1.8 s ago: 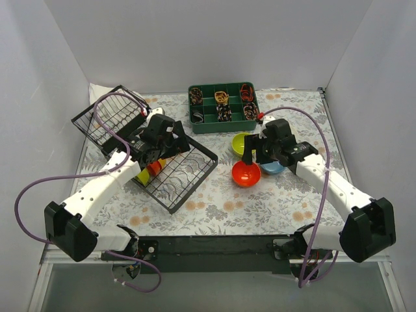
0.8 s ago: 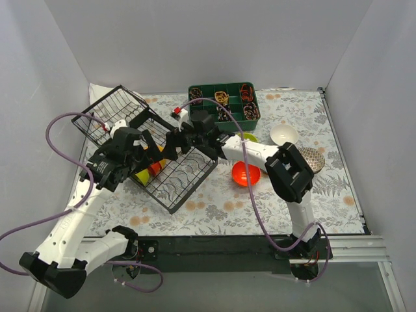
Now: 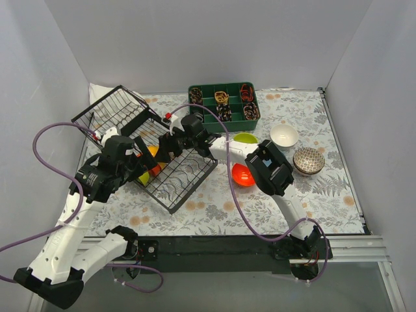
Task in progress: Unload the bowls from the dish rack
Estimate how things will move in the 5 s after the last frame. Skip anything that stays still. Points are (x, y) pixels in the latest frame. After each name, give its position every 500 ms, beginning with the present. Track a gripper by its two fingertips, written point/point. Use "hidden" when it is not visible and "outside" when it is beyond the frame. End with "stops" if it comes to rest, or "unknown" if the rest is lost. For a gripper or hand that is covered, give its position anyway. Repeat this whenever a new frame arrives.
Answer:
yellow-orange bowl: (156, 157) (156, 157) (160, 153) (175, 149) (193, 151) (198, 157) (201, 157) (201, 155) (206, 156) (217, 160) (228, 159)
robot's left gripper: (131, 173)/(154, 159) (131, 173)/(154, 160) (132, 172)/(154, 158) (139, 169)/(160, 157) (161, 159)/(180, 151) (178, 156)/(193, 151) (191, 155)/(192, 155) (192, 158)/(193, 158) (195, 157)/(196, 157) (203, 161)/(204, 161) (203, 161)/(211, 160)
robot's right gripper: (153, 160)/(162, 151) (155, 158)/(161, 151) (157, 154)/(166, 145) (174, 150)/(184, 142) (198, 150)/(207, 147) (204, 150)/(209, 149) (209, 148)/(214, 150) (217, 150)/(222, 152) (222, 145)/(237, 144) (226, 157)/(239, 154) (237, 158)/(237, 158)

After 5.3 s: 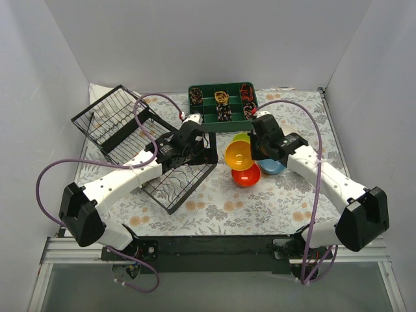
yellow-orange bowl: (240, 155) (269, 154) (274, 158) (273, 160) (273, 161) (273, 161) (273, 161) (273, 161) hidden hidden hidden
robot's left gripper: (194, 159)/(217, 158) (173, 154)/(196, 149) (163, 155)/(186, 148) (162, 155)/(184, 148) (159, 155)/(182, 148) (145, 158)/(169, 148) (143, 161)/(164, 148) (142, 161)/(162, 150) (139, 160)/(157, 151) (140, 162)/(156, 153) (141, 164)/(154, 156)
robot's right gripper: (254, 154)/(254, 154) (289, 155)/(289, 155) (287, 162)/(287, 162) (278, 159)/(292, 161) (253, 138)/(271, 136) (214, 150)/(228, 144) (225, 160)/(241, 152) (230, 171)/(246, 162) (233, 176)/(248, 166) stops

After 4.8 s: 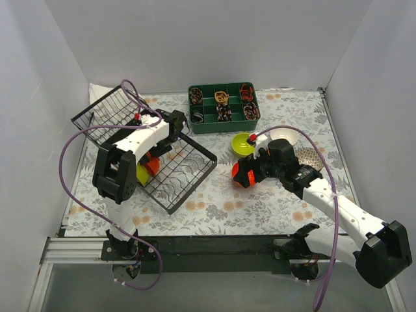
red bowl: (148, 164) (149, 162) (151, 151) (166, 146) (203, 154) (224, 168) (232, 172) (235, 171) (239, 166) (252, 157) (252, 163)
robot's left gripper: (140, 163)/(155, 156) (141, 163)/(154, 156) (142, 152)/(155, 143) (158, 135)/(176, 133) (196, 147)/(211, 160) (224, 170)/(231, 185) (231, 168)/(237, 182) (232, 169)/(237, 184) (230, 168)/(238, 189) (227, 171)/(243, 192) (198, 153)/(221, 158)
robot's right gripper: (234, 178)/(249, 167) (234, 177)/(249, 167) (236, 179)/(251, 168) (241, 171)/(258, 162) (254, 150)/(274, 145) (246, 151)/(266, 149) (236, 160)/(254, 158) (238, 169)/(242, 168) (241, 165)/(241, 165) (263, 152)/(264, 152) (263, 161)/(264, 161)

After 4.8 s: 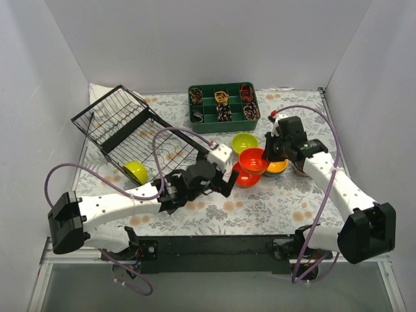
red bowl: (254, 161) (250, 167) (247, 172) stops
lime green bowl: (136, 172) (136, 172) (136, 172) (136, 172) (136, 172) (136, 172) (136, 172) (136, 172) (136, 172) (151, 161) (167, 149)
robot's left gripper: (214, 165)/(235, 179) (178, 151)/(201, 147) (161, 155)/(184, 146) (158, 154)/(181, 144) (156, 155)/(179, 144) (149, 159)/(172, 147) (131, 172)/(150, 157) (127, 174)/(143, 160) (132, 175)/(142, 167) (132, 162)/(142, 154) (166, 147)/(178, 145)
robot's right gripper: (264, 156)/(264, 156) (258, 155)/(259, 155) (256, 166)/(256, 166) (256, 163)/(257, 163) (251, 164)/(258, 161) (250, 155)/(269, 148) (250, 159)/(268, 152) (250, 162)/(268, 154) (250, 165)/(267, 157) (250, 166)/(267, 158) (248, 158)/(265, 151)

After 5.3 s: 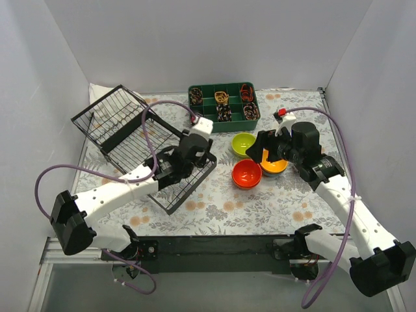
lime green bowl: hidden (209, 165) (221, 170) (224, 174) (226, 179) (232, 170) (242, 155) (244, 143) stops
robot's left gripper: (191, 147)/(202, 151) (217, 169)/(221, 175) (230, 176)/(233, 182) (232, 179)/(234, 185) (231, 184)/(233, 191) (230, 176)/(236, 200) (223, 164)/(240, 185) (170, 144)/(193, 143) (147, 154)/(169, 144) (140, 155)/(162, 145) (120, 155)/(143, 144)
robot's right gripper: (247, 150)/(264, 146) (245, 143)/(263, 142) (231, 154)/(247, 151) (225, 158)/(240, 153) (231, 172)/(239, 167) (240, 168)/(240, 168) (255, 150)/(255, 150) (261, 136)/(261, 136) (258, 142)/(258, 142) (251, 140)/(265, 139) (278, 112)/(303, 113)

